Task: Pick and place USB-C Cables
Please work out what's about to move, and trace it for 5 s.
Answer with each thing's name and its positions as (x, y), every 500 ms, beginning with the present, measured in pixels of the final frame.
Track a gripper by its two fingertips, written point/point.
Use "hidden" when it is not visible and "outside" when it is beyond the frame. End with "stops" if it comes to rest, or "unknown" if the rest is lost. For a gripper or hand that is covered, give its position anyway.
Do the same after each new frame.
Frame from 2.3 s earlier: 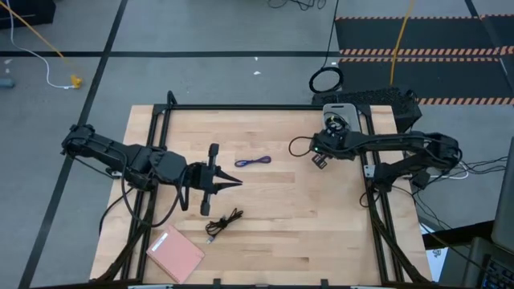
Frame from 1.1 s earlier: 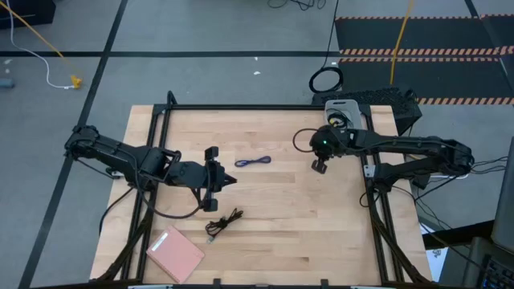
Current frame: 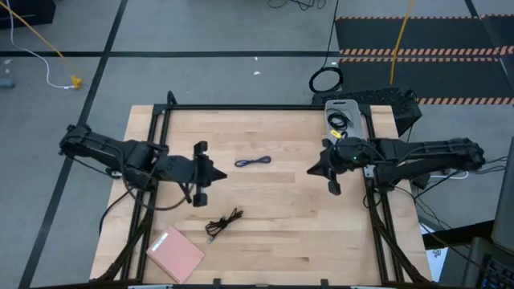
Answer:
robot's left gripper: (226, 175)/(226, 176) (212, 176)/(212, 178) (202, 178)/(202, 179) (197, 185)/(197, 186) (202, 191)/(202, 192) (203, 196)/(203, 198) (212, 216)/(212, 218) (211, 218)/(211, 230) (214, 220)/(212, 238) (215, 223)/(212, 234) (214, 228)/(214, 230)

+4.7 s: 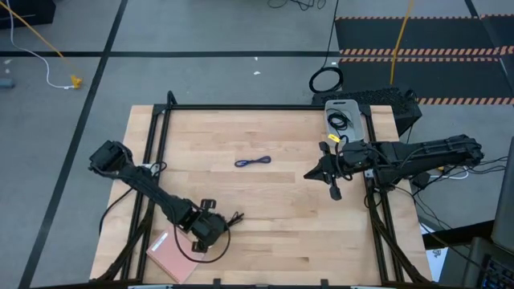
black bundled USB cable: (223, 226) (223, 225) (222, 224) (222, 223) (222, 213) (224, 202) (232, 181) (231, 169) (229, 163) (231, 161) (254, 169)
robot's left gripper: (214, 225)/(213, 231) (214, 228)/(214, 229) (213, 226)/(213, 228) (208, 220)/(207, 222) (200, 211)/(200, 213) (209, 202)/(208, 204) (222, 187)/(222, 189) (220, 170)/(220, 172) (224, 170)/(224, 172) (225, 169)/(225, 171) (249, 174)/(249, 176)
robot's right gripper: (304, 176)/(304, 176) (304, 176)/(304, 176) (304, 176)/(304, 176) (304, 176)/(304, 176) (304, 176)/(304, 176) (304, 176)/(304, 176) (304, 176)/(304, 176) (303, 174)/(303, 173) (288, 171)/(288, 170) (274, 164)/(274, 164) (274, 162)/(274, 161)

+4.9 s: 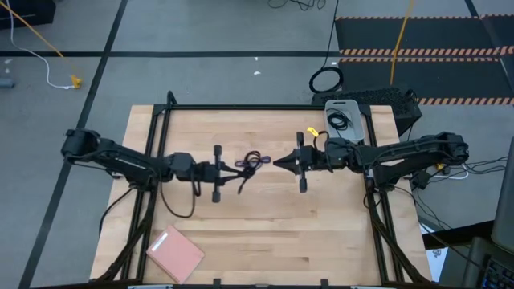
black bundled USB cable: (250, 169) (265, 171) (267, 173) (267, 173) (267, 173) (267, 173) (271, 166) (293, 133) (315, 107) (336, 111) (346, 120)
robot's left gripper: (244, 174)/(244, 176) (259, 174)/(259, 176) (261, 177)/(261, 179) (262, 176)/(262, 178) (262, 176)/(262, 178) (262, 170)/(262, 178) (251, 167)/(251, 180) (230, 151)/(230, 164) (228, 141)/(230, 154) (227, 134)/(230, 147) (228, 132)/(230, 146)
robot's right gripper: (274, 162)/(274, 161) (276, 166)/(276, 162) (277, 175)/(276, 159) (277, 172)/(276, 160) (275, 167)/(275, 165) (275, 166)/(275, 165) (276, 165)/(276, 164) (291, 126)/(291, 125) (313, 95)/(314, 94) (331, 101)/(331, 101) (341, 108)/(341, 108)

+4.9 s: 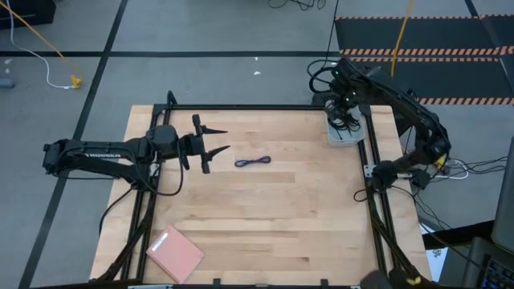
robot's left gripper: (228, 132)/(230, 146) (228, 132)/(230, 146) (228, 132)/(230, 145) (228, 132)/(230, 145) (228, 132)/(230, 145) (228, 132)/(230, 145) (228, 132)/(230, 145) (228, 132)/(230, 145) (228, 136)/(229, 149) (233, 144)/(234, 156) (239, 152)/(240, 164)
robot's right gripper: (340, 106)/(340, 106) (342, 112)/(343, 111) (340, 104)/(341, 104) (343, 110)/(344, 110) (341, 115)/(341, 114) (339, 115)/(340, 115) (338, 116)/(341, 114) (330, 116)/(335, 112) (315, 124)/(320, 119) (295, 140)/(298, 134) (288, 150)/(291, 143)

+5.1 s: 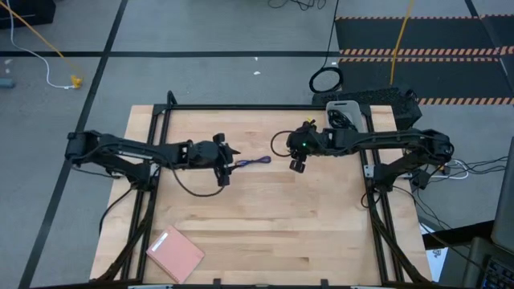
robot's left gripper: (240, 154)/(241, 165) (238, 162)/(236, 172) (240, 160)/(238, 170) (238, 163)/(237, 168) (237, 164)/(236, 168) (236, 166)/(236, 166) (237, 163)/(237, 163) (239, 160)/(238, 160) (241, 159)/(241, 159) (246, 162)/(246, 162) (246, 161)/(246, 162)
robot's right gripper: (287, 149)/(290, 142) (287, 151)/(289, 144) (287, 151)/(289, 144) (287, 151)/(289, 144) (287, 151)/(289, 144) (287, 151)/(289, 144) (286, 150)/(289, 144) (281, 150)/(283, 143) (270, 154)/(273, 145) (269, 165)/(272, 150) (272, 165)/(274, 152)

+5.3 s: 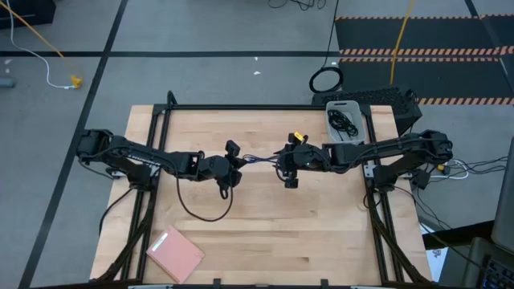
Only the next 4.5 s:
blue bundled USB cable: (261, 159) (261, 159) (262, 160) (262, 160) (262, 160) (261, 159) (260, 158) (273, 141) (292, 120) (313, 103)
robot's left gripper: (246, 161)/(246, 162) (246, 161)/(246, 162) (247, 162)/(247, 162) (247, 162)/(247, 162) (247, 161)/(247, 162) (246, 156)/(245, 164) (238, 151)/(239, 160) (229, 149)/(231, 158) stops
robot's right gripper: (273, 164)/(274, 153) (273, 162)/(274, 155) (273, 164)/(273, 156) (272, 163)/(272, 156) (272, 161)/(272, 157) (272, 161)/(272, 157) (271, 161)/(271, 156) (277, 147)/(278, 142) (302, 124)/(304, 120) (325, 107)/(328, 104)

